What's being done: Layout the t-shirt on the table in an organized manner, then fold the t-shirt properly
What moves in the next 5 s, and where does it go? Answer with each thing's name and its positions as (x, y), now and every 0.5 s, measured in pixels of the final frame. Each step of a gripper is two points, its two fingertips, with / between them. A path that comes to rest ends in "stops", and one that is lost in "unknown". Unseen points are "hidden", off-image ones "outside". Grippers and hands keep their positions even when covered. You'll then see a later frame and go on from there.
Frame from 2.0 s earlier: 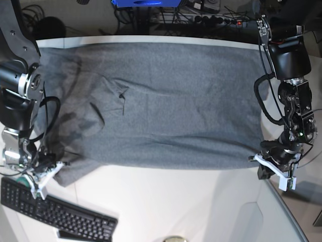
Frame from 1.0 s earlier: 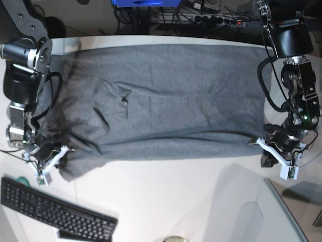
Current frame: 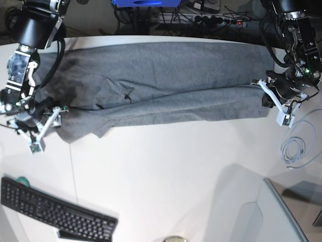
grey t-shirt: (151, 86) (151, 86) (151, 87) (150, 91) (150, 94) (150, 97) (150, 94) (151, 86) (152, 83) (153, 81) (154, 80)
robot's left gripper: (266, 104)/(264, 104) (266, 105)/(264, 104) (266, 105)/(264, 105) (271, 135)/(270, 135) (275, 161)/(274, 161) (276, 157)/(275, 157) (272, 116)/(271, 116) (273, 101)/(272, 100) (267, 93)/(266, 93) (279, 94)/(278, 94) (275, 85)/(274, 84)
robot's right gripper: (58, 129)/(40, 132) (65, 132)/(48, 137) (55, 130)/(55, 130) (49, 162)/(49, 162) (59, 181)/(59, 181) (66, 183)/(66, 183) (54, 160)/(54, 160) (50, 124)/(50, 125) (51, 110)/(51, 110) (48, 106)/(48, 106) (52, 97)/(52, 97)

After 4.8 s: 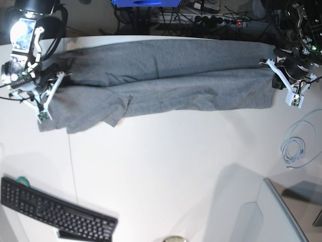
grey t-shirt: (153, 80) (154, 80) (154, 79) (154, 79) (153, 84) (150, 92) stops
robot's left gripper: (276, 86)/(275, 86) (266, 75)/(265, 75) (266, 72)/(265, 71) (288, 86)/(271, 84) (258, 88)/(258, 88) (264, 116)/(264, 116) (298, 92)/(294, 93) (303, 86)/(300, 87) (299, 83)/(296, 85) (292, 91)/(278, 94) (283, 92)/(268, 94)
robot's right gripper: (51, 96)/(51, 96) (56, 93)/(56, 93) (59, 102)/(46, 105) (66, 127)/(55, 129) (46, 122)/(45, 122) (45, 147)/(39, 146) (76, 145)/(58, 144) (63, 141)/(62, 141) (58, 118)/(57, 118) (62, 96)/(58, 96) (68, 94)/(45, 93)

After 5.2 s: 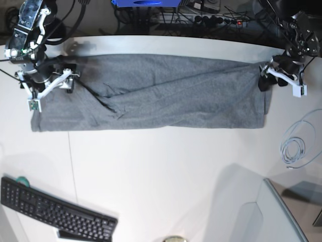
grey t-shirt: (150, 93) (150, 93) (149, 94) (148, 96) (143, 95) (140, 95) stops
robot's left gripper: (278, 86)/(261, 90) (253, 98)/(248, 99) (277, 117)/(276, 117) (217, 113)/(216, 113) (191, 109)/(190, 109) (187, 114)/(186, 113) (182, 120)/(181, 119) (176, 113)/(175, 112) (176, 111)/(175, 110) (176, 110)/(175, 110) (175, 107)/(170, 106)

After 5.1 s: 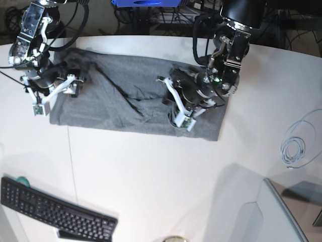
grey t-shirt: (139, 95) (139, 95) (140, 95) (140, 95) (140, 95) (139, 95) (137, 95) (138, 97) (143, 101) (154, 102) (164, 102)
robot's left gripper: (172, 105)/(164, 101) (158, 109)/(139, 98) (256, 109)/(238, 108) (267, 99)/(267, 99) (235, 101)/(235, 101) (227, 107)/(227, 107) (217, 108)/(217, 108) (215, 108)/(215, 108) (203, 106)/(203, 106) stops
robot's right gripper: (73, 98)/(51, 96) (73, 99)/(51, 97) (52, 117)/(34, 108) (54, 97)/(42, 86) (67, 93)/(55, 86) (82, 94)/(69, 89) (82, 91)/(72, 88) (76, 97)/(75, 96) (94, 110)/(92, 110) (139, 115)/(138, 116) (164, 103)/(162, 103)

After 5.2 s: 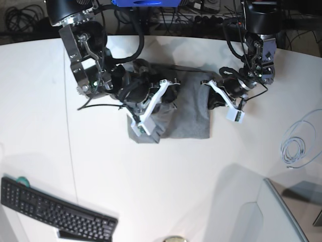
robot's left gripper: (205, 106)/(204, 106) (204, 106)/(204, 106) (205, 106)/(205, 106) (204, 102)/(204, 102) (209, 99)/(209, 99) (245, 81)/(245, 81) (249, 81)/(249, 81) (288, 83)/(287, 83) stops
robot's right gripper: (171, 102)/(170, 102) (178, 103)/(176, 103) (187, 104)/(186, 104) (187, 110)/(185, 111) (195, 111)/(185, 112) (207, 113)/(188, 117) (241, 108)/(223, 119) (156, 119)/(156, 120) (167, 113)/(167, 113) (189, 135)/(189, 135) (203, 129)/(203, 129)

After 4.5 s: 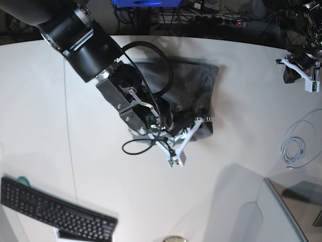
grey t-shirt: (172, 100) (173, 101) (173, 102) (173, 102) (173, 102) (173, 102) (175, 102) (181, 96) (163, 94) (152, 97) (150, 98)
robot's left gripper: (286, 82)/(286, 82) (286, 82)/(286, 82) (286, 84)/(286, 84) (281, 87)/(281, 87) (257, 104)/(244, 102) (222, 106)/(197, 102) (201, 102)/(190, 101) (200, 103)/(197, 101) (172, 118)/(172, 114) (155, 117)/(155, 113) (153, 119)/(153, 115)
robot's right gripper: (189, 135)/(189, 135) (203, 129)/(203, 129) (206, 80)/(206, 80) (214, 72)/(214, 72) (171, 118)/(171, 118) (142, 110)/(141, 110) (126, 118)/(126, 118) (82, 129)/(82, 129) (78, 124)/(78, 124) (120, 114)/(120, 114) (121, 93)/(121, 93)

